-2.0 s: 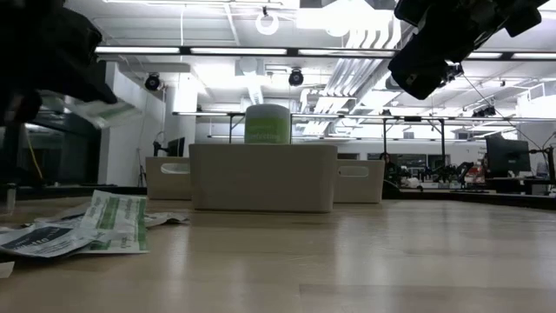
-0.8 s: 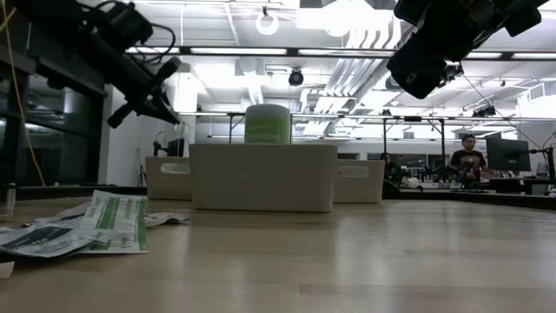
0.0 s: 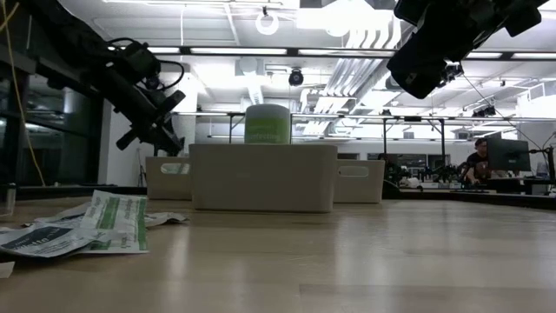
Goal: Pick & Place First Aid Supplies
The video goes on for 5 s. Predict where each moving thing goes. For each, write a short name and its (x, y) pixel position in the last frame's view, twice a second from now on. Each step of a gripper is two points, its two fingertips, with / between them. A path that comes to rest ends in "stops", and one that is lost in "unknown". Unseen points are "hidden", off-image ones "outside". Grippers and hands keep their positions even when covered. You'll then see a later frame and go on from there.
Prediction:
green and white wipe packet: (113, 223) (113, 223) (113, 223) (113, 223) (113, 223) (113, 223) (113, 223) (117, 225) (124, 226) (144, 143) (156, 83)
black and white towelette packet: (47, 239) (47, 239) (47, 239) (47, 239) (47, 239) (47, 239) (47, 239) (46, 241) (43, 243) (34, 248) (30, 250)
robot's left gripper: (180, 150)/(182, 149) (183, 139)/(188, 134) (157, 126)/(160, 117) (126, 116)/(130, 104) (94, 117)/(100, 101) (98, 161)/(117, 113) (101, 198)/(124, 156) (108, 217)/(134, 173) (111, 218)/(120, 204) (138, 143)/(138, 142) (143, 74)/(143, 74)

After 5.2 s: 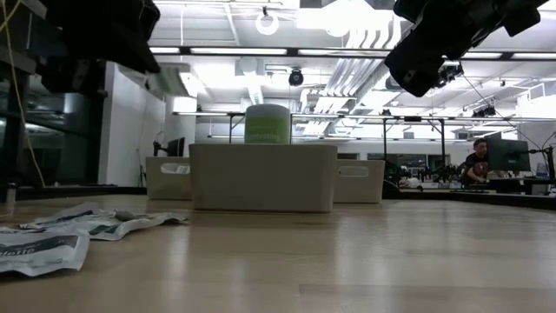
green and white wipe packet: (156, 78) (159, 85) (170, 108) (178, 134) (176, 164) (176, 170) hidden hidden hidden hidden hidden
robot's left gripper: (154, 75)/(154, 74) (153, 78)/(153, 78) (151, 109)/(151, 109) (170, 124)/(170, 124) (179, 159)/(179, 159) (182, 164)/(187, 163) (172, 153)/(185, 151) (154, 142)/(165, 137) (103, 139)/(109, 132) (52, 126)/(50, 113) outside

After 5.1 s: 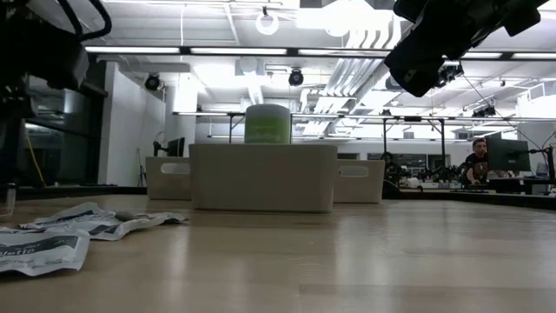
black and white towelette packet: hidden hidden hidden hidden (66, 142) (189, 62) (258, 38) (278, 41) (277, 41) (273, 44) (273, 47)
robot's left gripper: outside outside outside outside (57, 150)/(57, 150) (206, 44)/(206, 44) (247, 56)/(247, 56) (276, 49)/(276, 49) (271, 47)/(271, 47) stops
robot's right gripper: (388, 59)/(387, 60) (388, 59)/(387, 60) (388, 59)/(388, 60) (388, 59)/(387, 60) (374, 71)/(374, 71) (370, 75)/(370, 76) (366, 69)/(366, 70) (347, 40)/(348, 46) (319, 14)/(326, 30) (273, 30)/(284, 40) (276, 43)/(282, 49)

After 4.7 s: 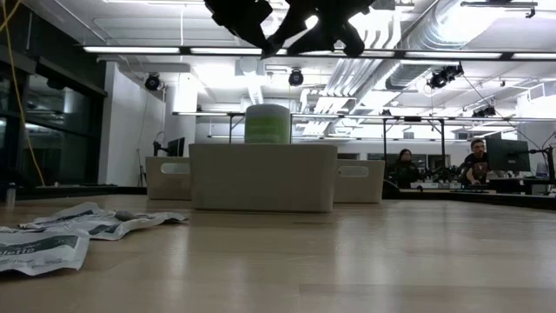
black and white towelette packet: (272, 45) (276, 51) (297, 71) (339, 101) (354, 138) (358, 152) (357, 159) hidden hidden hidden hidden
robot's left gripper: (266, 46)/(266, 46) (270, 48)/(271, 48) (256, 51)/(260, 56) (233, 62)/(238, 63) (237, 82)/(240, 75) (235, 74)/(242, 63) (197, 123)/(208, 111) (153, 137)/(164, 126) (89, 148)/(100, 134) (85, 175)/(91, 163) (81, 177)/(86, 167)
robot's right gripper: (276, 39)/(288, 48) (276, 46)/(277, 47) (295, 70)/(296, 71) (343, 107)/(343, 107) (352, 137)/(352, 137) (353, 153)/(353, 154) (350, 151)/(351, 152) (350, 140)/(356, 147) (362, 104)/(368, 112) (358, 80)/(361, 91) (350, 39)/(351, 44)

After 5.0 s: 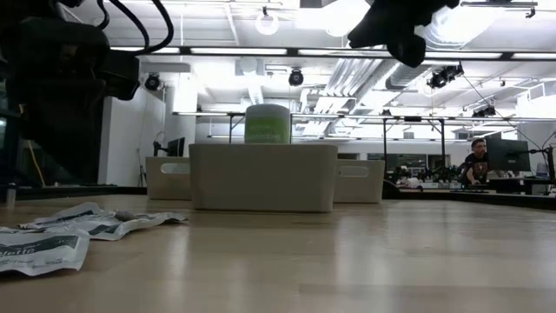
black and white towelette packet: (97, 217) (97, 217) (97, 215) (102, 150) (108, 86) (139, 54) (177, 31) (215, 7) (217, 1) stops
black and white towelette packet: (64, 217) (64, 217) (61, 214) (51, 216) (41, 218) stops
robot's left gripper: (81, 177)/(86, 167) (73, 210)/(76, 206) (69, 238)/(70, 239) (77, 224)/(77, 224) (96, 112)/(96, 112) (177, 13)/(177, 13) outside (206, 2)/(206, 2) (210, 9)/(210, 9) stops
robot's right gripper: (350, 39)/(351, 44) (355, 30)/(355, 34) (354, 31)/(355, 35) (355, 32)/(355, 35) (351, 41)/(351, 44) (322, 47)/(323, 49) outside outside outside (242, 8)/(240, 1) (241, 1)/outside

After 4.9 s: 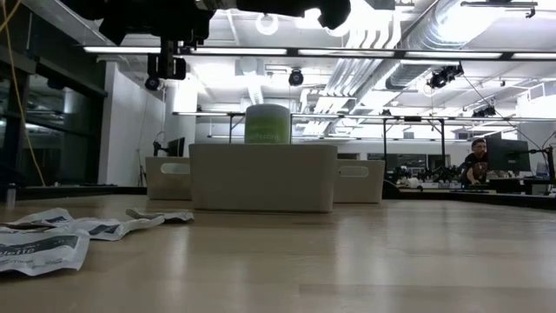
black and white towelette packet: (217, 0) (221, 2) (223, 8) (229, 24) (263, 60) (316, 110) hidden hidden hidden hidden hidden
robot's left gripper: (209, 9)/(209, 9) (210, 10)/(210, 10) (219, 26)/(219, 17) (219, 18)/outside (188, 7)/outside (183, 8)/outside (182, 18)/outside (174, 37)/(174, 19) (171, 63)/(171, 46) (150, 120)/(163, 105) (133, 176)/(152, 165)
robot's right gripper: (241, 1)/outside outside outside (245, 11)/(245, 11) (271, 71)/(271, 71) (339, 119)/(339, 119) (356, 138)/(356, 138) (357, 148)/(360, 150) (352, 121)/(360, 127) (375, 92)/(384, 98) (381, 79)/(390, 85)

